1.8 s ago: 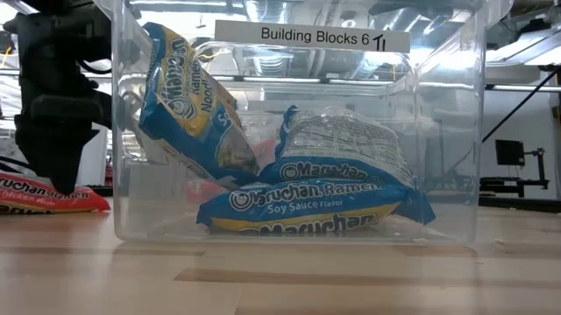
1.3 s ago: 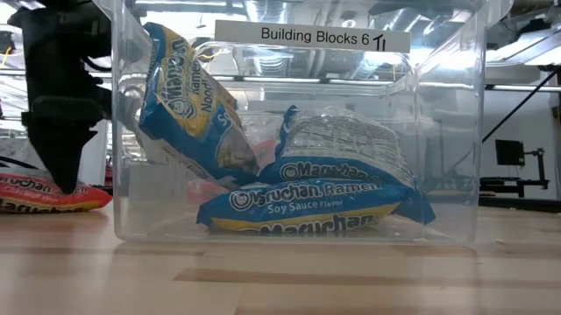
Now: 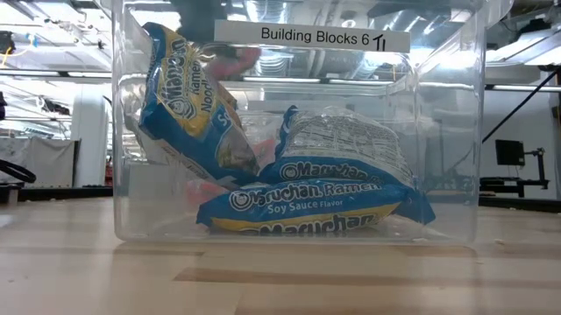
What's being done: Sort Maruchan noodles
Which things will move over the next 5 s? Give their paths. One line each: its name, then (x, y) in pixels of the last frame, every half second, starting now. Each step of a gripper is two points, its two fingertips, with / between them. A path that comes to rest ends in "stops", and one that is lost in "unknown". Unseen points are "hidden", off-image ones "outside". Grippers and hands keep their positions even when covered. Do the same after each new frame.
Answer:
red chicken ramen packet: (209, 64) (223, 119) (232, 152) stops
dark red ramen packet: hidden hidden hidden hidden hidden hidden hidden hidden hidden (555, 166) (550, 188)
robot's left gripper: (229, 52)/(229, 52) (230, 82)/(241, 77) outside outside outside outside outside outside outside outside outside
robot's right gripper: (354, 5)/(364, 37) (355, 5)/(365, 36) outside/(360, 26) outside/(427, 6) outside outside outside outside outside outside outside

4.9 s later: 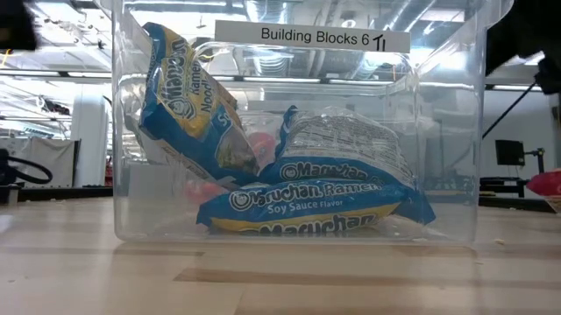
robot's right gripper: outside (540, 98)/(555, 122) (539, 105)/(556, 127) (538, 104)/(556, 127) (539, 104)/(555, 127) (539, 104)/(555, 127) (537, 95)/(552, 121) outside outside outside outside

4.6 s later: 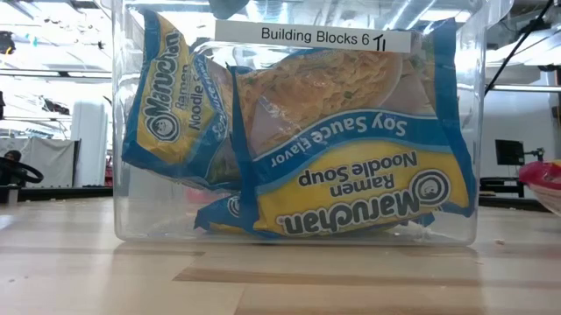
dark red ramen packet: (545, 184) hidden hidden (530, 9) hidden hidden hidden hidden hidden hidden hidden
robot's left gripper: outside outside outside outside outside outside outside outside outside outside (165, 22)/(165, 22)
robot's right gripper: outside outside outside outside (387, 25)/(387, 25) (355, 88)/(355, 88) (342, 101)/(346, 105) (347, 103)/(352, 107) (366, 87)/(370, 91) (419, 18)/(419, 19) outside

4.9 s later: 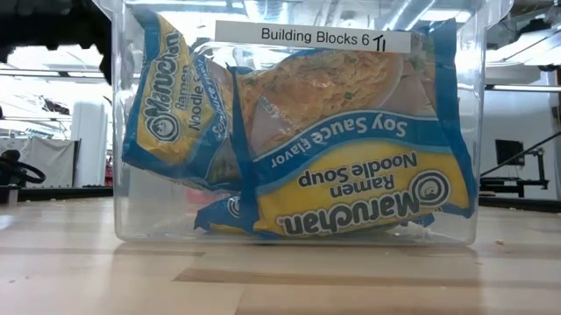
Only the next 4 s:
robot's left gripper: (173, 14)/(173, 14) (147, 43)/(147, 43) (147, 48)/(147, 48) (144, 79)/(144, 79) (144, 76)/(144, 76) stops
robot's right gripper: outside outside outside (452, 53)/(452, 53) (445, 101)/(442, 106) stops

